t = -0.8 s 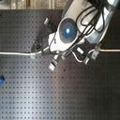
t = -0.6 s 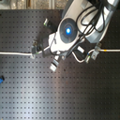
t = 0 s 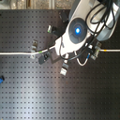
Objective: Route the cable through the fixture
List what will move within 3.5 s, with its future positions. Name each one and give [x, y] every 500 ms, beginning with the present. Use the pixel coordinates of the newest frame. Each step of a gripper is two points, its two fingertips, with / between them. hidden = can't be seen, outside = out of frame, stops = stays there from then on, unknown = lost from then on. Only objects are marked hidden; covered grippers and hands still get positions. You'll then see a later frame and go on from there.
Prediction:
white cable with colored markers: [63, 50] [62, 50] [61, 50] stops
robot's right gripper: [71, 46]/[71, 45] [68, 46]/[69, 46] [65, 45]/[66, 45] [63, 44]/[64, 44] [62, 45]/[63, 45] [62, 44]/[63, 44] [64, 46]/[65, 46] [64, 43]/[65, 43]

